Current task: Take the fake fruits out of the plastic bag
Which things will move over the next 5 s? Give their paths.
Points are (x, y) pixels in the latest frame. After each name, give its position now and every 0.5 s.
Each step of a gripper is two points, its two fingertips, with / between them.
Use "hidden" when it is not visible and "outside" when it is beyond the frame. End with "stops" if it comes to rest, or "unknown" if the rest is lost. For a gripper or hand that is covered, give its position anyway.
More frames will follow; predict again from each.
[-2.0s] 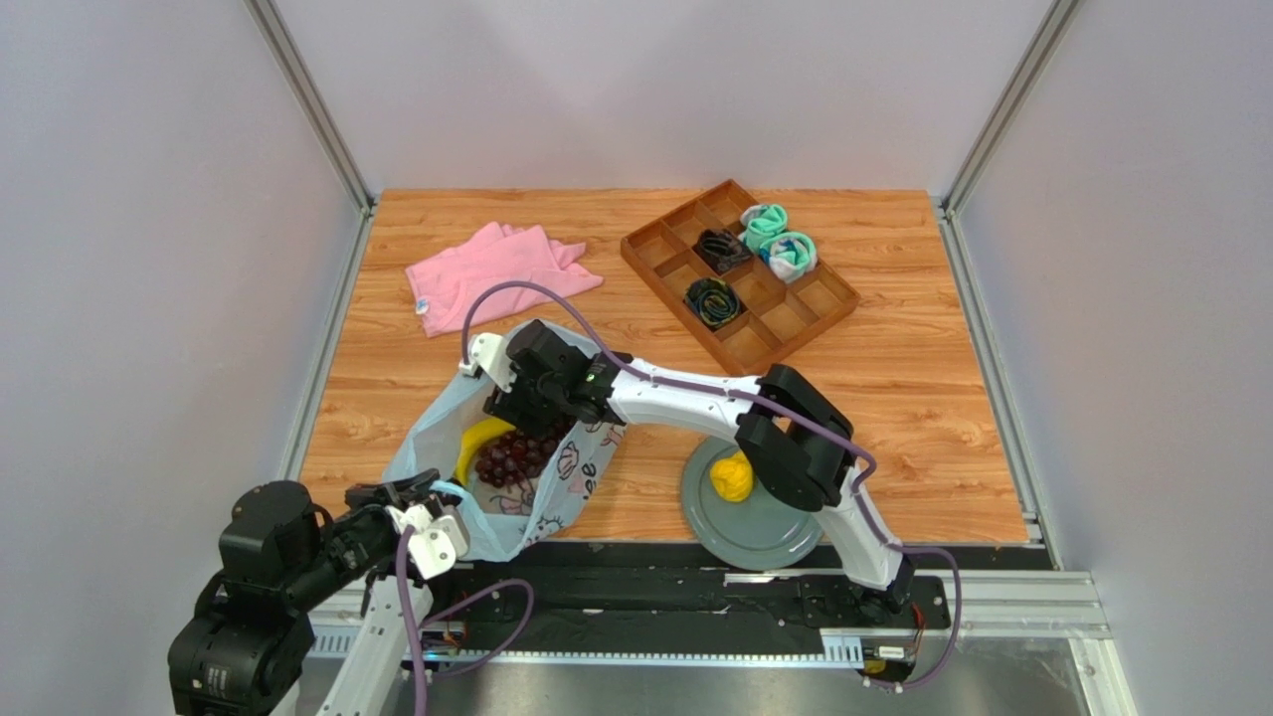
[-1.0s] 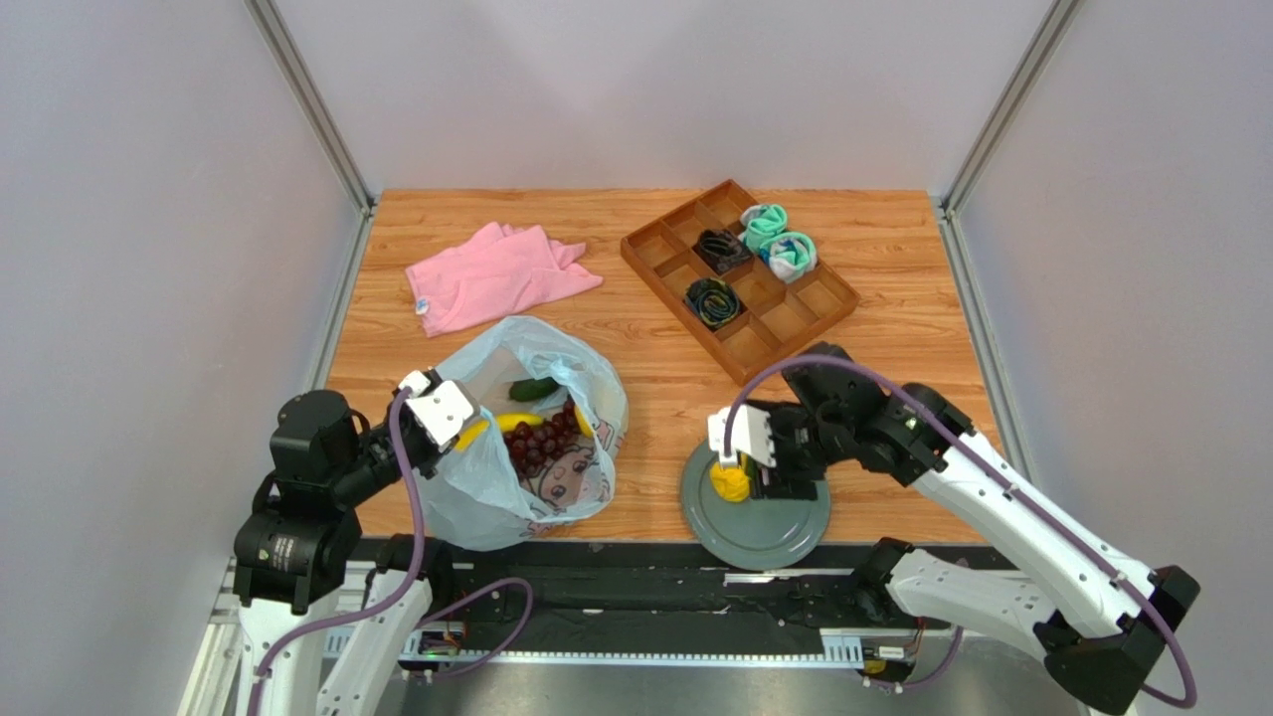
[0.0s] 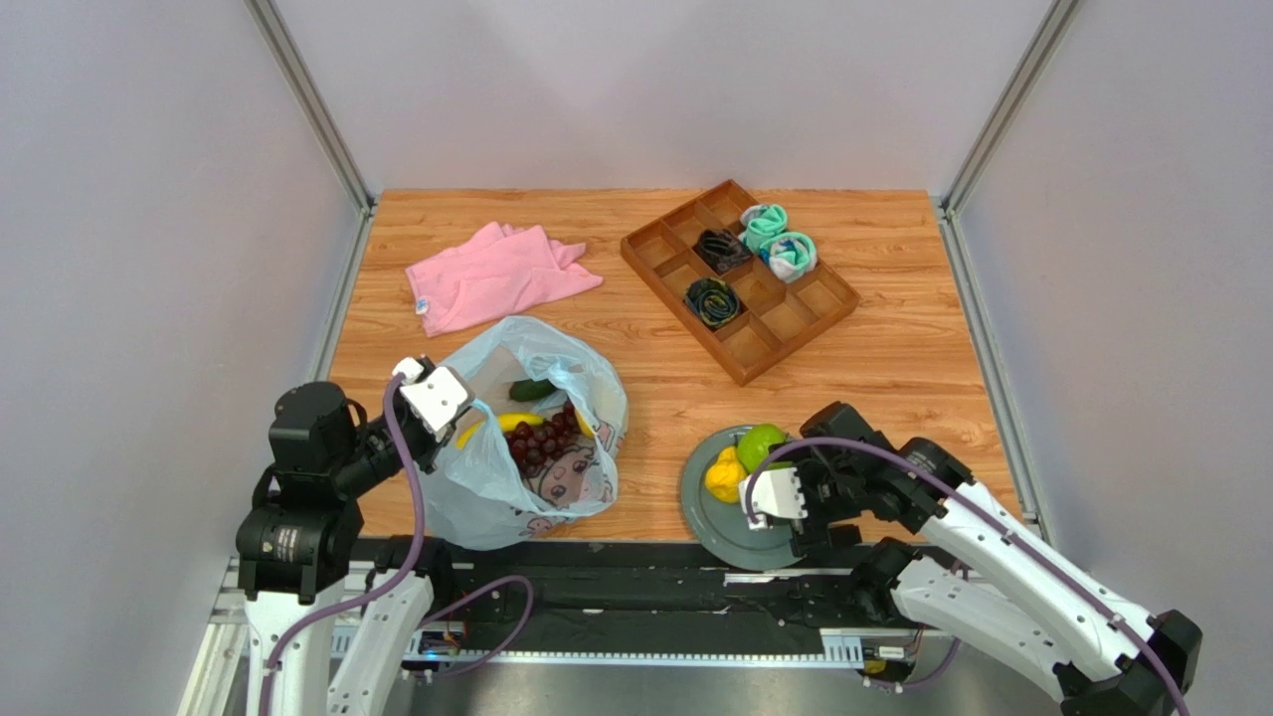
light blue plastic bag: (525, 434) (520, 439) (517, 442) (510, 414) (545, 419) (577, 428) stops
round yellow citrus fruit: (585, 420) (587, 420) (589, 420) hidden hidden (652, 418) (655, 418) (652, 411) stops
long dark green fruit: (531, 390) (532, 389) (533, 388) (528, 384) hidden hidden hidden (499, 418) stops
bunch of dark red grapes: (541, 440) (533, 443) (529, 445) (509, 442) (542, 434) (577, 422) (571, 418) (563, 411) stops
yellow banana: (499, 426) (497, 429) (495, 432) (500, 421) hidden hidden hidden hidden (543, 366) hidden hidden
robot's left gripper: (474, 399)/(474, 399) (465, 441)/(465, 441) (462, 449)/(462, 449) (461, 387)/(461, 387) (441, 344)/(441, 344) (485, 436)/(485, 436) (478, 432)/(478, 432) stops
robot's right gripper: (819, 527)/(803, 465) (643, 374)/(666, 314) (543, 376)/(570, 324) (565, 319)/(565, 318) (580, 249)/(581, 249) (635, 386)/(652, 355) (569, 392)/(571, 382) (579, 437)/(594, 410) (634, 406)/(666, 364) (629, 415)/(645, 386) (589, 433)/(608, 395)

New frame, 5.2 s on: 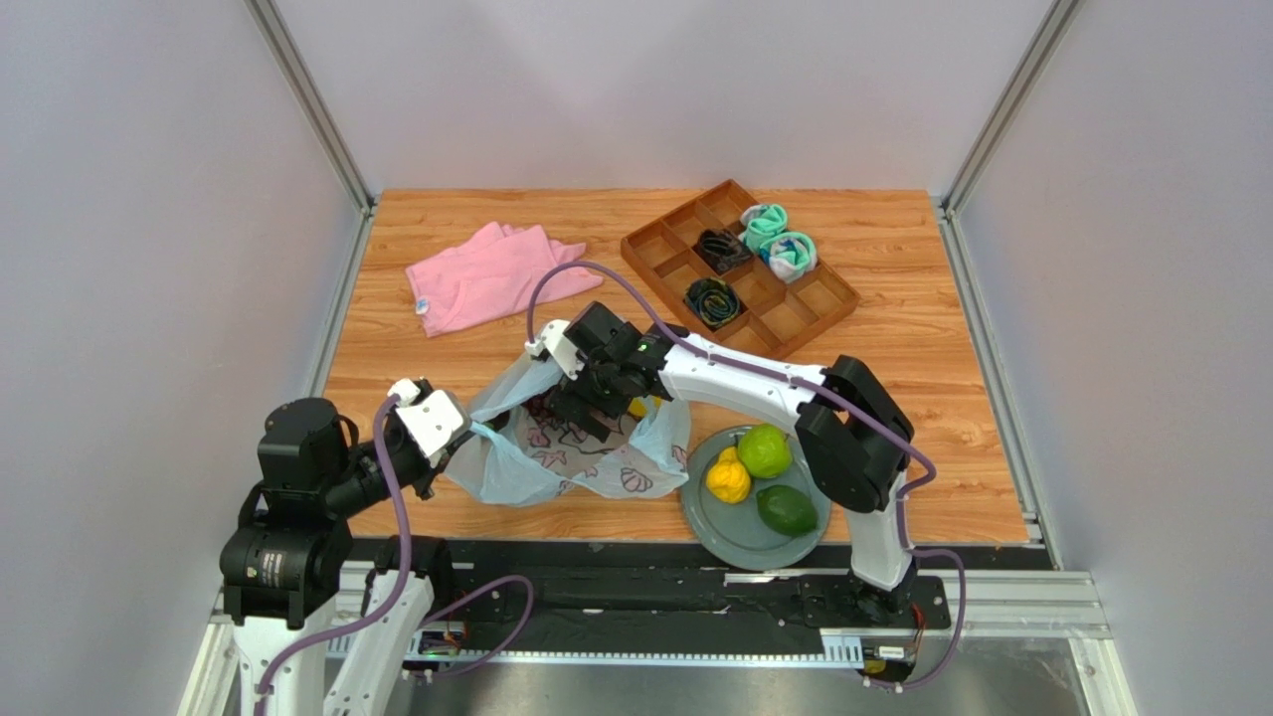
light blue plastic bag: (571, 434) (573, 420) (569, 414) (569, 408) (575, 413) (574, 402) (587, 400) (587, 400) (586, 398) (568, 361) (557, 356)
green avocado: (786, 509) (786, 509) (786, 509) (786, 509) (786, 509) (786, 509) hidden hidden hidden (802, 485) (802, 485)
round yellow citrus fruit: (642, 408) (652, 414) hidden hidden hidden (671, 420) (750, 499) hidden (746, 521) (747, 521) (756, 512)
long dark green fruit: (497, 420) hidden hidden hidden hidden hidden hidden hidden hidden (581, 334) (588, 338)
bunch of dark red grapes: (559, 406) (569, 406) (576, 402) (577, 393) (580, 389) (587, 384) (587, 384) (587, 384) (588, 383) (607, 362) hidden
robot's left gripper: (479, 425)/(479, 425) (481, 428)/(481, 428) (485, 428)/(485, 428) (487, 428)/(487, 428) (488, 429)/(488, 429) (495, 421)/(495, 421) (495, 413)/(495, 413) (494, 413)/(494, 413) (494, 414)/(494, 414) (490, 378)/(490, 378) (512, 290)/(512, 290)
robot's right gripper: (590, 428)/(615, 384) (633, 409)/(662, 364) (650, 408)/(676, 362) (640, 369)/(655, 346) (639, 381)/(658, 350) (679, 435)/(687, 393) (773, 526)/(762, 485) (782, 530)/(765, 491) (798, 530)/(774, 476) (732, 461)/(719, 402) (718, 459)/(712, 399)

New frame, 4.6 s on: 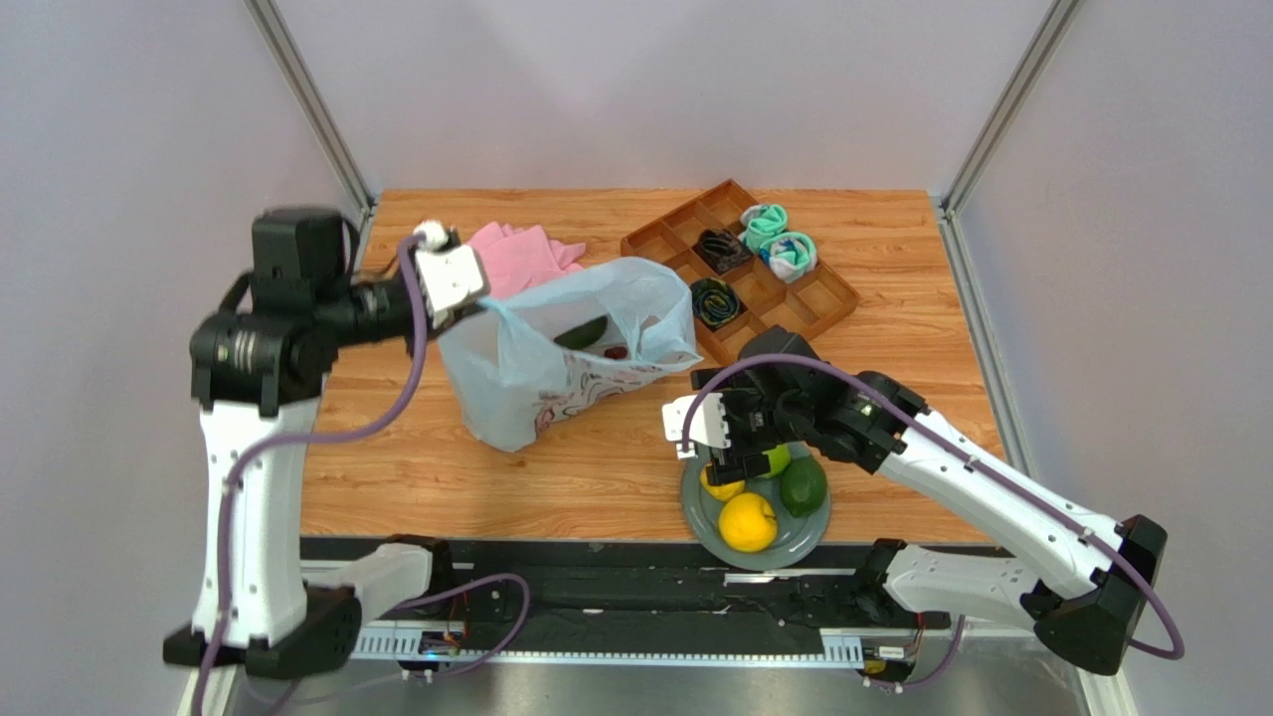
light blue plastic bag: (563, 350) (557, 357) (561, 378) (563, 424) (558, 432) (558, 427) (550, 412) (527, 390) (543, 476) stops
long dark green fruit: (581, 334) (587, 336) (583, 332) hidden hidden hidden hidden (596, 354) (623, 457) hidden hidden
bunch of dark red grapes: (613, 356) hidden hidden (563, 390) hidden hidden hidden (548, 393) (547, 450) (541, 446) (537, 444)
yellow banana: hidden hidden hidden (537, 398) hidden hidden hidden (527, 360) hidden (556, 414) (541, 410)
robot's left gripper: (492, 308)/(492, 308) (485, 319)/(485, 319) (453, 434)/(453, 434) (452, 477)/(452, 477) (451, 478)/(451, 478) (449, 458)/(449, 458) (446, 441)/(446, 441) (422, 356)/(422, 356) (470, 492)/(470, 492) (475, 464)/(475, 464) (468, 455)/(468, 455)
robot's right gripper: (719, 456)/(710, 396) (711, 458)/(708, 398) (631, 406)/(640, 360) (570, 395)/(579, 378) (592, 420)/(605, 390) (588, 456)/(594, 401) (570, 307)/(570, 307) (566, 267)/(566, 266) (621, 392)/(626, 370) (575, 386)/(576, 342) (551, 456)/(548, 440)

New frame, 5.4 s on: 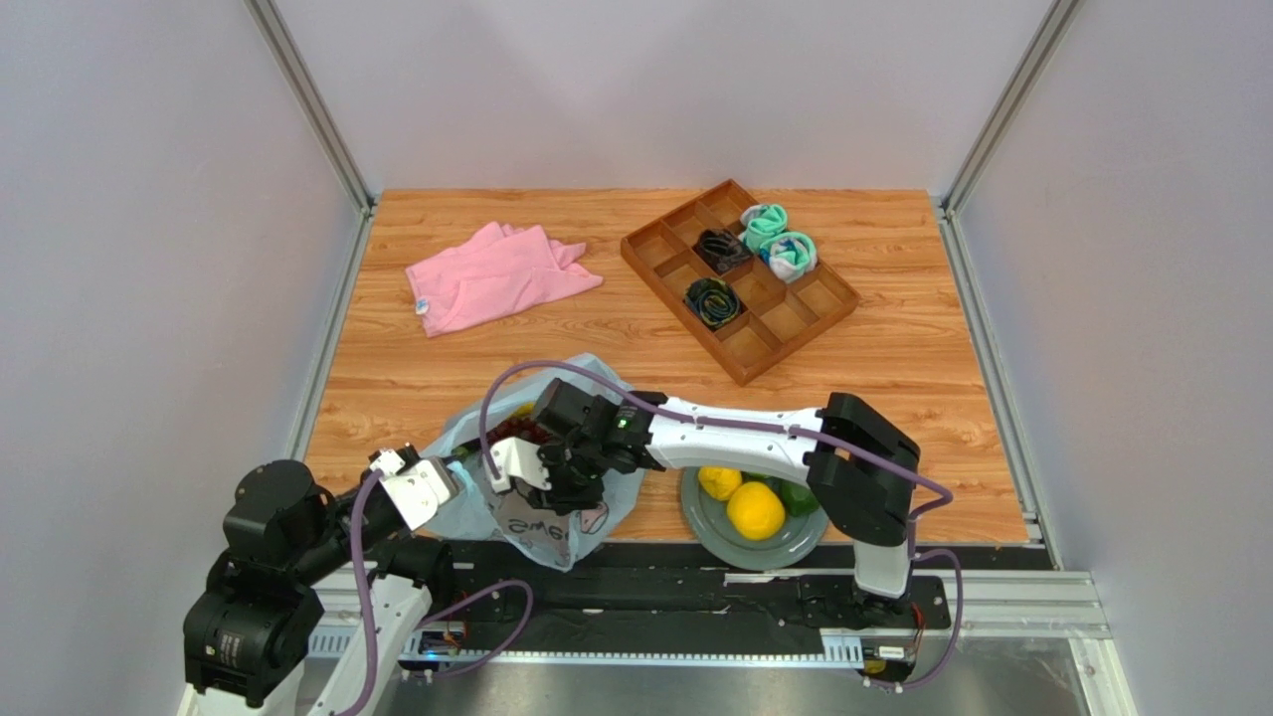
light blue plastic bag: (537, 465) (539, 458) (540, 457) (548, 463) (565, 462) (576, 468) (573, 469) (571, 463) (568, 457) stops
bunch of dark red grapes: (529, 436) (535, 445) (535, 443) (537, 453) (544, 462) (541, 471) (541, 471) (540, 471) (537, 464) (539, 453) (535, 445)
robot's right gripper: (560, 510)/(556, 495) (616, 499)/(606, 457) (592, 456)/(582, 420) (611, 465)/(611, 462) (709, 497)/(708, 493) (658, 442)/(651, 424) (616, 485)/(610, 477) (619, 483)/(616, 478) (595, 486)/(593, 484) (643, 490)/(607, 444) (641, 477)/(609, 429)

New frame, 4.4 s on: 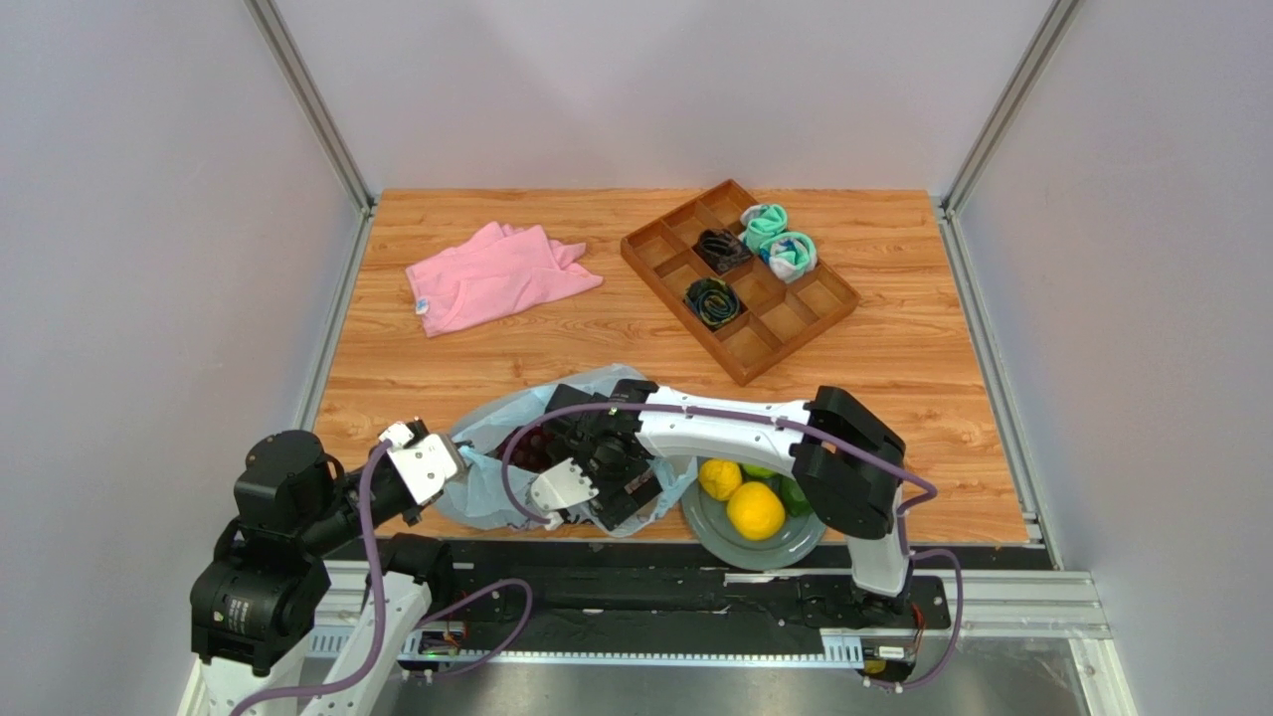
long dark green fruit: hidden hidden hidden hidden (592, 429) (656, 434) hidden hidden hidden hidden (794, 537)
robot's right gripper: (641, 491)/(604, 445) (642, 478)/(609, 432) (641, 471)/(616, 428) (634, 463)/(622, 437) (585, 434)/(578, 399) (678, 456)/(674, 420) (793, 544)/(785, 509) (798, 539)/(785, 506) (807, 556)/(787, 521) (806, 555)/(781, 508) (715, 468)/(705, 419)

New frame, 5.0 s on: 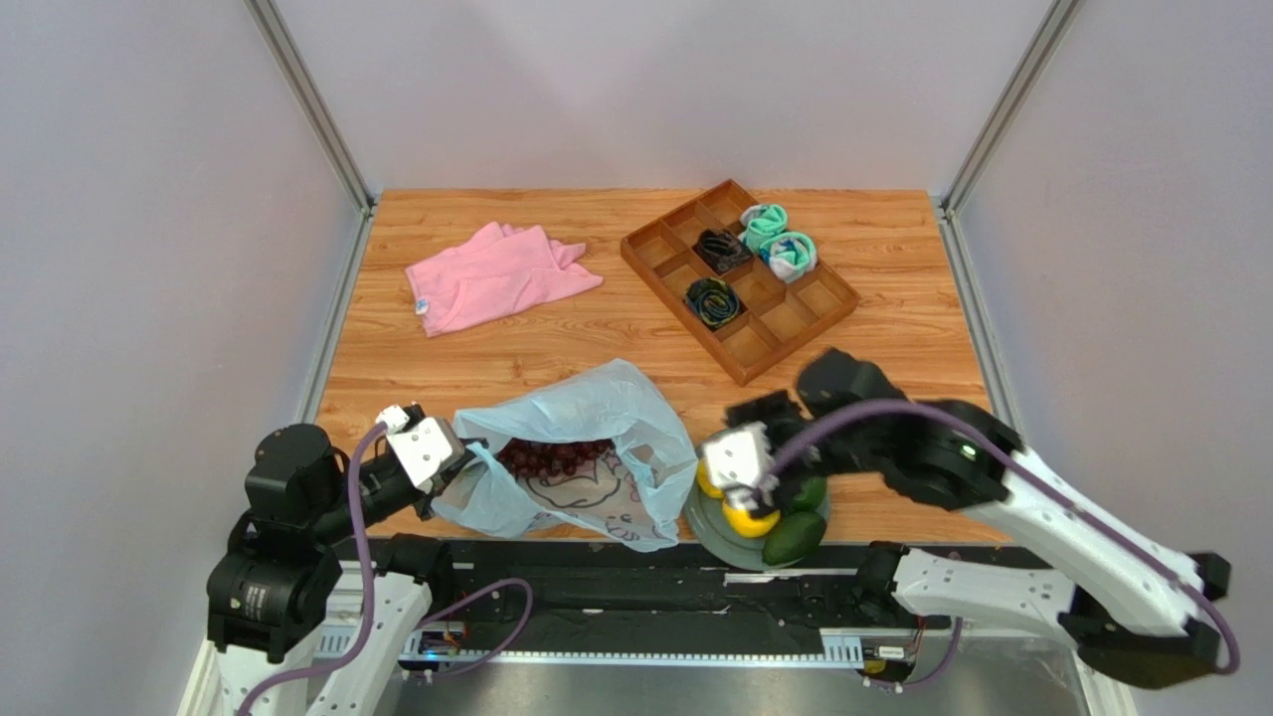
light blue plastic bag: (571, 455) (566, 469) (554, 462) (549, 463) (532, 482) (537, 485) (549, 479) stops
bunch of dark red grapes: (553, 455) (545, 459) (541, 464) (543, 474) (545, 447) (596, 386) (717, 388) (765, 446) (792, 473) (781, 473) (760, 474)
robot's left gripper: (488, 442)/(488, 442) (470, 461)/(470, 461) (455, 470)/(455, 470) (457, 478)/(457, 478) (450, 482)/(450, 482) (453, 469)/(453, 469) (467, 443)/(467, 443) (476, 435)/(476, 435) stops
robot's right gripper: (735, 476)/(723, 425) (587, 475)/(582, 459) (551, 472)/(549, 427) (551, 451)/(551, 450) (556, 416)/(556, 415) (594, 360)/(594, 359) (742, 371)/(742, 370) (803, 423)/(803, 422) (815, 444)/(815, 443) (787, 446)/(787, 445) (755, 446)/(758, 411)

